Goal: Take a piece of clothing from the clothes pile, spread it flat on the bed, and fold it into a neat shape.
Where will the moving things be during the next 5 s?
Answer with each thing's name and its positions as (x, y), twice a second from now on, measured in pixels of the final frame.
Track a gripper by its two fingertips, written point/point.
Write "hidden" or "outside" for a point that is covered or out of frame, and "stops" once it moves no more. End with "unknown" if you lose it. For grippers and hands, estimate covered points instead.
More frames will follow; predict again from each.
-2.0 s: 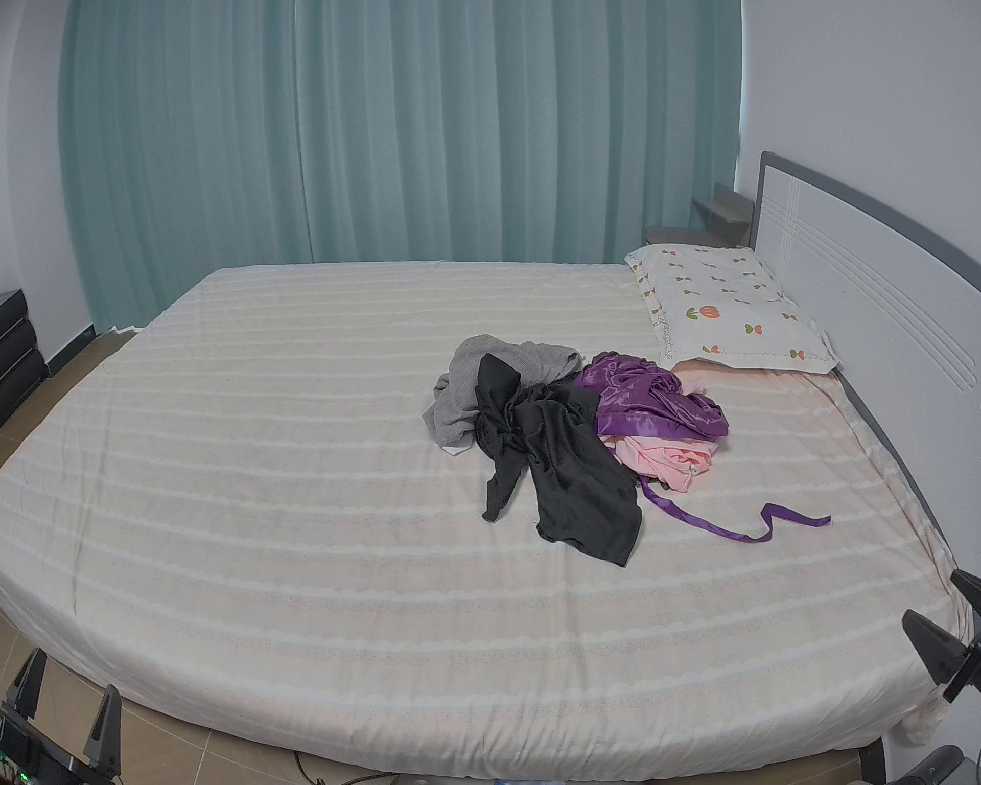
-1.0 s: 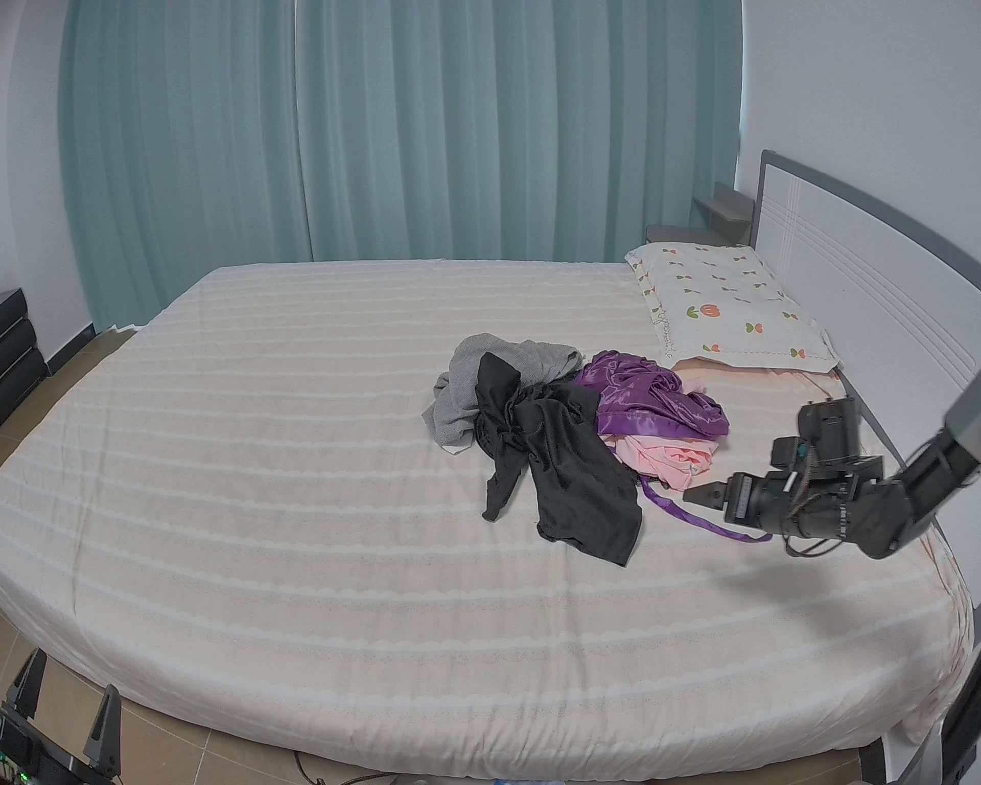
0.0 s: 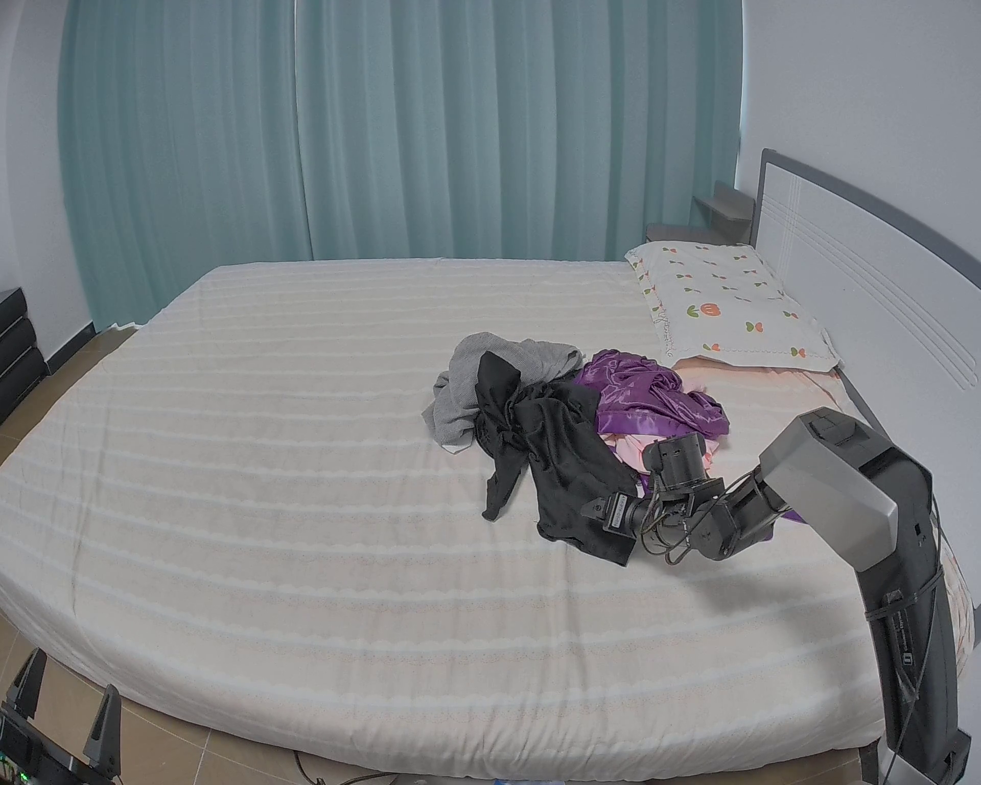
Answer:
black T-shirt: (558, 455) (558, 455) (556, 454) (551, 449) (582, 455) (596, 461) (589, 470) (588, 483) (593, 480) (603, 463) (610, 463)
robot's left gripper: (45, 653)/(114, 689) (45, 653)/(114, 689) (45, 653)/(114, 689) (45, 653)/(114, 689) (48, 653)/(118, 692) outside/(43, 615) (144, 608)/(212, 660) (273, 597)/(346, 638) (379, 587)/(453, 618) (434, 573)/(506, 592) (461, 571)/(530, 586)
robot's right gripper: (589, 511)/(642, 528) (586, 519)/(616, 531) (591, 520)/(593, 523) (598, 478)/(600, 481) (625, 368)/(627, 371) (637, 336)/(638, 339) (618, 344)/(619, 347) (622, 362)/(623, 365) (634, 349)/(635, 352) (638, 317)/(638, 320) (654, 311)/(654, 314)

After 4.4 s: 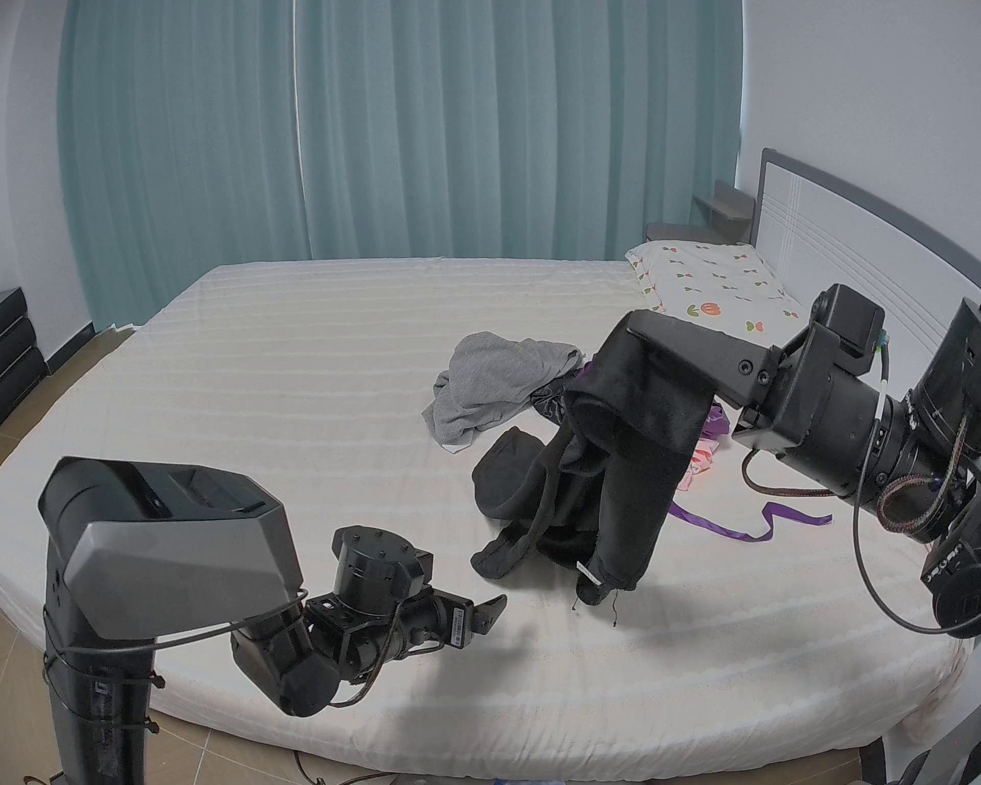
black T-shirt: (601, 463) (610, 462) (611, 470) (605, 487) (594, 459) (563, 486) (526, 531) (510, 539) (514, 531) (530, 532) (551, 534)
robot's left gripper: (426, 577)/(499, 598) (458, 573)/(527, 590) (479, 573)/(502, 576) (445, 549)/(450, 549) (361, 400)/(365, 397) (358, 475)/(362, 472) (374, 540)/(378, 537) (385, 549)/(389, 546) (386, 539)/(390, 536) (378, 531)/(382, 528) (374, 523)/(378, 520)
robot's right gripper: (635, 320)/(636, 323) (652, 312)/(652, 315) (659, 318)/(659, 322) (674, 340)/(675, 343) (713, 250)/(715, 253) (667, 422)/(670, 423) (641, 490)/(644, 492) (639, 495)/(642, 496) (642, 491)/(645, 493) (650, 480)/(653, 481) (663, 466)/(666, 467)

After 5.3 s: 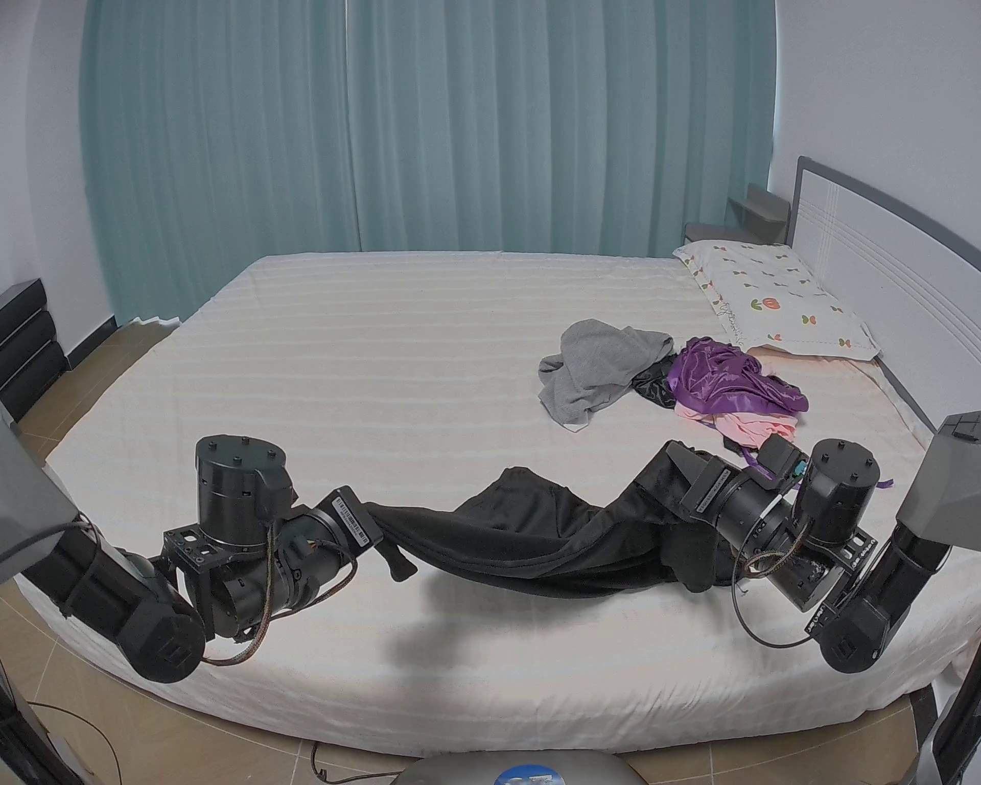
black T-shirt: (564, 535) (571, 541) (573, 541) (568, 545) (563, 549) (568, 532) (557, 498) (531, 461) (525, 518) (525, 573) (523, 601)
robot's left gripper: (373, 518)/(377, 515) (372, 517)/(376, 514) (369, 518)/(373, 515) (365, 530)/(369, 527) (355, 540)/(359, 537) (325, 517)/(329, 515) (273, 402)/(278, 398) (309, 330)/(313, 326) (356, 387)/(360, 384) (384, 462)/(388, 459) (359, 522)/(410, 484)
robot's right gripper: (674, 450)/(677, 451) (677, 448)/(680, 450) (676, 447)/(679, 449) (672, 466)/(675, 468) (678, 485)/(681, 486) (708, 428)/(710, 430) (766, 268)/(769, 271) (743, 228)/(746, 231) (687, 308)/(690, 310) (666, 408)/(669, 409) (645, 450)/(690, 478)

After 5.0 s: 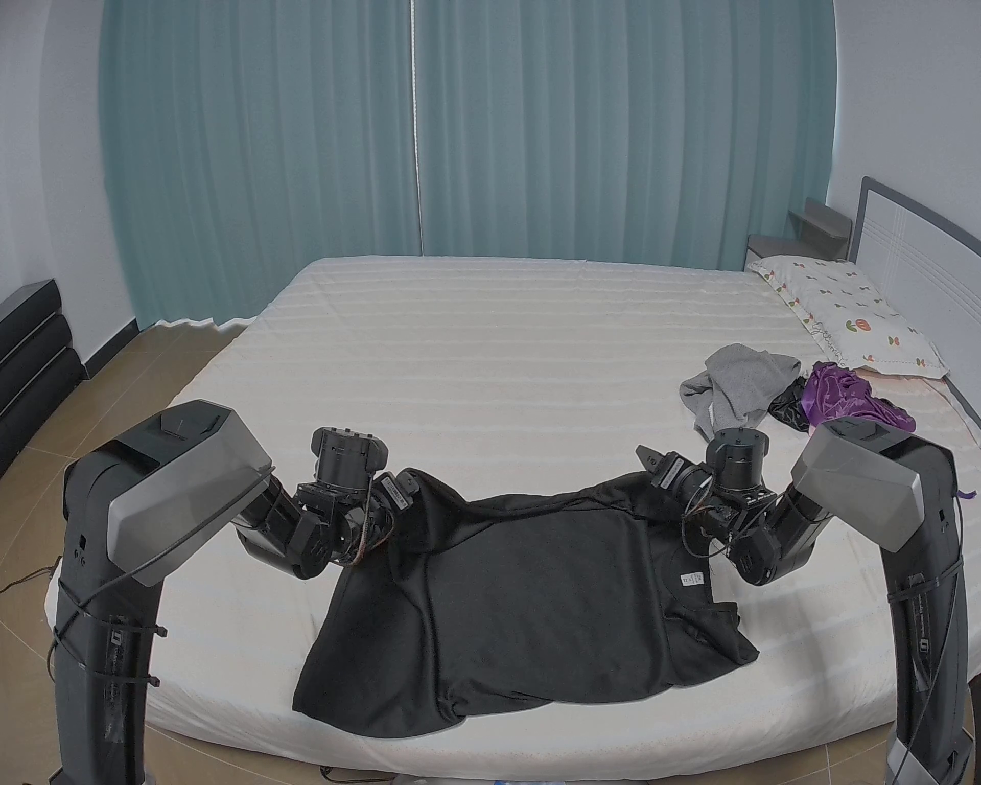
black T-shirt: (523, 601) (523, 601) (523, 601) (523, 601) (524, 597) (526, 592) (527, 591) (527, 593) (527, 590) (526, 581) (526, 572)
robot's left gripper: (359, 522)/(410, 484) (327, 533)/(375, 492) (329, 566)/(371, 517) (332, 559)/(369, 507) (332, 560)/(370, 508) (332, 561)/(370, 509) (331, 561)/(369, 509) (331, 562)/(369, 510) (330, 567)/(367, 515) (319, 591)/(358, 539) (321, 625)/(363, 574)
robot's right gripper: (645, 450)/(690, 478) (677, 438)/(712, 479) (670, 477)/(707, 518) (646, 491)/(684, 532) (644, 483)/(676, 518) (665, 463)/(667, 466) (659, 395)/(662, 399) (649, 412)/(682, 453) (661, 470)/(697, 512) (698, 530)/(733, 570) (707, 578)/(738, 616)

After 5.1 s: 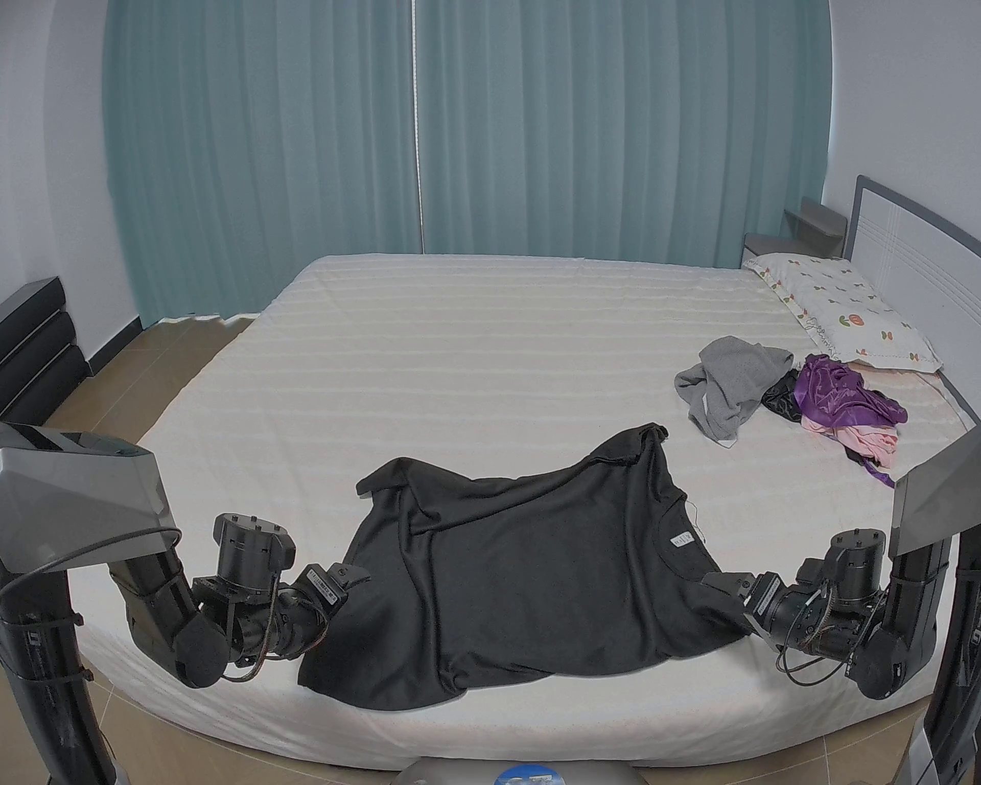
black T-shirt: (526, 570) (526, 546) (510, 542) (497, 546) (495, 549) (495, 549) (495, 548) (494, 547) (494, 546) (489, 543) (480, 538)
robot's left gripper: (321, 626)/(364, 576) (322, 618)/(364, 568) (322, 620)/(366, 571) (282, 646)/(333, 607) (252, 653)/(307, 622) (260, 646)/(314, 619) (276, 635)/(279, 633) (265, 616)/(268, 615) (263, 613)/(266, 612) (260, 609)/(263, 607) (258, 606)/(261, 605)
robot's right gripper: (706, 580)/(738, 618) (705, 582)/(737, 620) (700, 585)/(733, 622) (702, 585)/(735, 622) (703, 585)/(736, 622) (702, 585)/(735, 622) (698, 593)/(733, 627) (677, 600)/(719, 626) (668, 580)/(699, 595) (681, 529)/(683, 530) (663, 467)/(666, 469)

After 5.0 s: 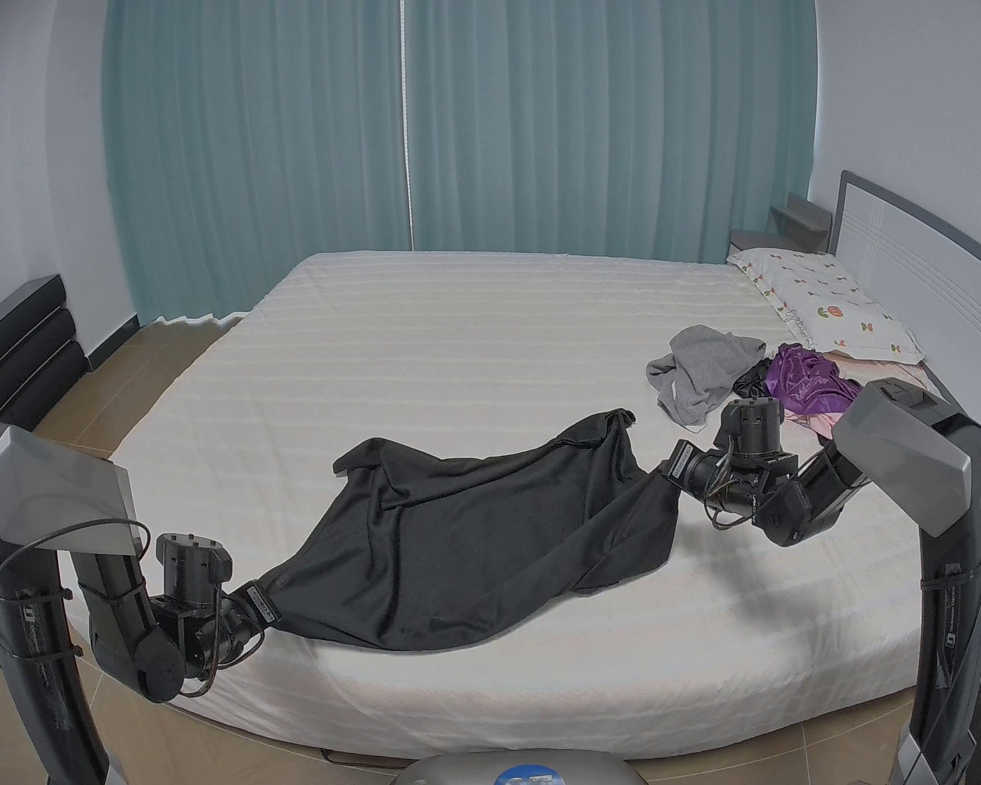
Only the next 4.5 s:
black T-shirt: (480, 538) (474, 529) (474, 529) (474, 529) (474, 529) (483, 534) (497, 549) (499, 557) (501, 563) (500, 565)
robot's right gripper: (663, 467)/(666, 469) (642, 457)/(657, 468) (636, 490)/(681, 516) (631, 543)/(680, 557) (642, 553)/(650, 555) (688, 574)/(690, 575) (743, 601)/(745, 602) (743, 638)/(746, 638) (696, 605)/(743, 616) (702, 613)/(728, 619)

